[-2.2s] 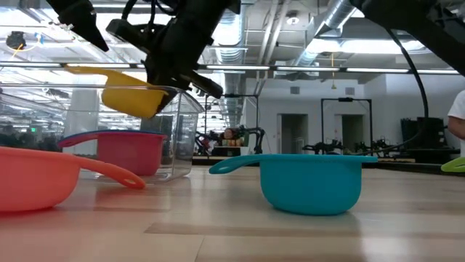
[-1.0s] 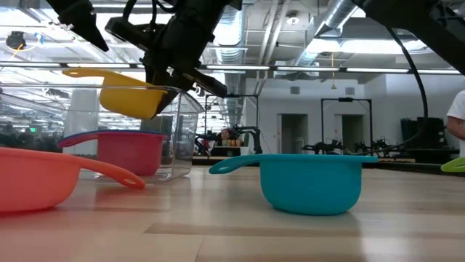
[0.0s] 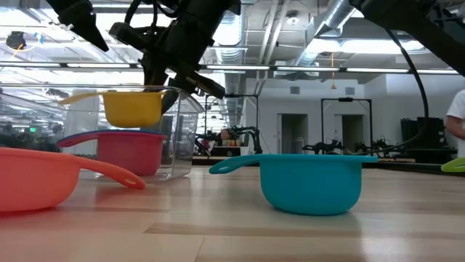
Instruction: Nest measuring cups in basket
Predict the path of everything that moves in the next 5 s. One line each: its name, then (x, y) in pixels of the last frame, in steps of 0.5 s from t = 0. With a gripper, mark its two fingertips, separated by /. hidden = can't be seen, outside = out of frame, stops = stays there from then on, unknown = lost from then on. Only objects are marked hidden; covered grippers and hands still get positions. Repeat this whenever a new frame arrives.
yellow measuring cup: (124, 108) (121, 107) (121, 107) (121, 120) (122, 133) (122, 142) stops
robot's left gripper: (107, 52)/(107, 52) (107, 52)/(107, 52) (107, 52)/(107, 52) (107, 52)/(107, 52) (107, 52)/(107, 52) (107, 52)/(107, 52) (107, 52)/(107, 52) (108, 52)/(108, 52) (117, 52)/(117, 52) (125, 60)/(125, 60) (128, 60)/(128, 60)
robot's right gripper: (142, 112)/(154, 118) (138, 110)/(151, 116) (138, 110)/(151, 116) (132, 106)/(144, 112) (132, 107)/(151, 116) (129, 102)/(155, 116) (166, 23)/(182, 45) (272, 22)/(278, 33) (378, 54)/(387, 57) (440, 110)/(454, 117) outside

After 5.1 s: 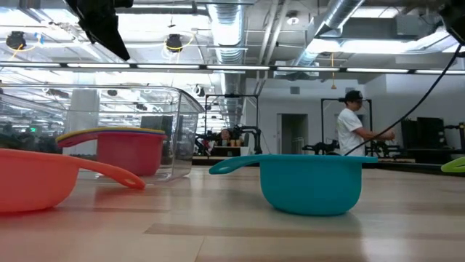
green measuring cup: (458, 165) (460, 165) (402, 135) (228, 1) (168, 28) (138, 68) (132, 92) (130, 110) (124, 133) (123, 138) (123, 138)
robot's left gripper: (128, 60)/(128, 60) (128, 60)/(128, 60) (129, 60)/(129, 60) (125, 62)/(125, 62) (112, 68)/(112, 68) (101, 69)/(101, 69) stops
robot's right gripper: outside outside (417, 154)/(417, 154) (224, 6)/(224, 6) (157, 42)/(157, 42) (128, 75)/(128, 75) (126, 107)/(126, 106) (132, 111)/(131, 109) (129, 110)/(128, 108) (170, 67)/(171, 65) (251, 73)/(254, 73)

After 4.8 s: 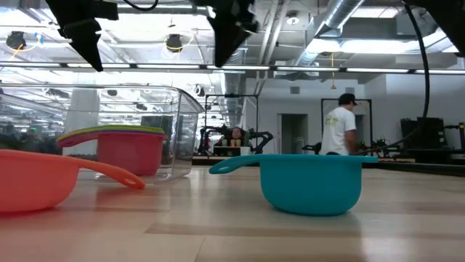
teal measuring cup: (304, 181) (304, 181) (304, 181) (304, 181) (304, 181) (304, 181) (304, 181) (304, 181) (304, 181) (296, 180) (287, 180)
robot's right gripper: (218, 68)/(221, 68) (256, 57)/(260, 56) (316, 75)/(320, 74) (306, 133)/(310, 138) (291, 131)/(295, 138) (273, 123)/(279, 132) (265, 119)/(279, 138) (256, 46)/(258, 77) (289, 78)/(284, 99) (294, 142)/(286, 159) (309, 153)/(298, 168)

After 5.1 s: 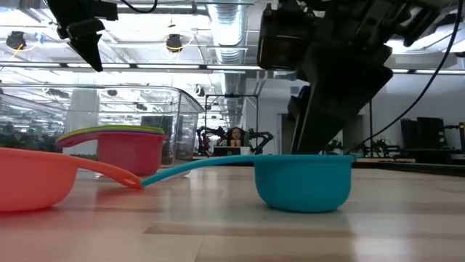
teal measuring cup: (285, 180) (284, 180) (304, 157) (262, 140) (199, 26) (134, 31) (120, 76) (128, 89) (119, 92) (114, 99) (118, 110)
robot's right gripper: (307, 154)/(297, 167) (296, 159)/(290, 167) (297, 190)/(292, 194) (282, 166)/(282, 167) (200, 24)/(201, 26) (131, 46)/(133, 48) (155, 104)/(157, 105) (152, 101)/(157, 103) (140, 93)/(146, 96) (127, 103)/(143, 112) (137, 110)/(153, 119)

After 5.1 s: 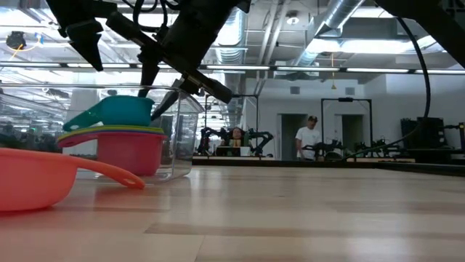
yellow measuring cup: (122, 143) (122, 143) (122, 143) (122, 143) (122, 143) (124, 144) (128, 144) (147, 146) stops
green measuring cup: (123, 138) (123, 138) (123, 138) (123, 138) (123, 138) (125, 139) (128, 139) (147, 141) stops
teal measuring cup: (118, 113) (122, 134) (122, 134) (122, 134) (122, 134) (124, 134) (128, 135) (147, 137) stops
pink measuring cup: (124, 152) (124, 152) (124, 152) (124, 152) (124, 152) (126, 152) (130, 152) (150, 153) stops
blue measuring cup: (123, 147) (123, 147) (123, 147) (123, 147) (123, 147) (125, 147) (129, 148) (149, 149) stops
clear plastic basket: (99, 133) (99, 133) (99, 133) (99, 133) (99, 133) (100, 133) (102, 134) (122, 135) stops
robot's left gripper: (100, 71)/(100, 71) (100, 71)/(100, 71) (100, 72)/(100, 72) (102, 70)/(102, 70) (75, 80)/(75, 80) (61, 134)/(61, 134) (72, 148)/(72, 148) (90, 141)/(90, 141) (83, 142)/(83, 142) stops
robot's right gripper: (136, 110)/(152, 119) (140, 113)/(159, 123) (138, 64)/(150, 74) (215, 31)/(221, 40) (257, 59)/(262, 62) (257, 61)/(261, 64) (260, 62)/(264, 64) (260, 62)/(263, 64) (230, 75)/(234, 78) (229, 67)/(233, 68) (226, 68)/(229, 68)

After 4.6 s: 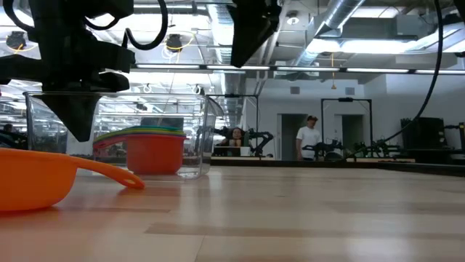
yellow measuring cup: (147, 146) (147, 146) (147, 146) (147, 146) (148, 146) (155, 145) (172, 144) (188, 145) (198, 147) (194, 147) (193, 147)
green measuring cup: (147, 141) (147, 141) (147, 141) (147, 141) (148, 141) (155, 141) (172, 140) (187, 140) (197, 143) (193, 143) (191, 143)
teal measuring cup: (147, 137) (147, 137) (147, 137) (147, 137) (147, 137) (154, 136) (171, 134) (185, 135) (193, 138) (189, 138) (187, 138)
pink measuring cup: (150, 153) (150, 153) (150, 153) (150, 153) (150, 153) (158, 153) (175, 152) (191, 153) (201, 155) (197, 155) (195, 155)
blue measuring cup: (149, 149) (149, 149) (149, 149) (149, 149) (150, 149) (157, 149) (174, 148) (190, 149) (200, 151) (196, 151) (194, 151)
clear plastic basket: (122, 135) (122, 135) (122, 135) (122, 135) (123, 135) (129, 136) (142, 139) (159, 141) (176, 139) (168, 139) (164, 139)
robot's left gripper: (85, 142)/(85, 142) (85, 142)/(85, 142) (86, 142)/(86, 142) (89, 141)/(89, 141) (103, 138)/(103, 138) (115, 137)/(115, 137) (113, 156)/(113, 156) (125, 143)/(125, 143) (137, 123)/(137, 123) (125, 127)/(125, 127) (149, 102)/(149, 102)
robot's right gripper: (232, 68)/(236, 68) (223, 72)/(227, 73) (203, 61)/(206, 63) (190, 85)/(192, 89) (196, 98)/(198, 102) (207, 104)/(208, 108) (210, 107)/(211, 110) (214, 110)/(216, 113) (209, 99)/(211, 102) (215, 104)/(218, 106) (220, 95)/(223, 96)

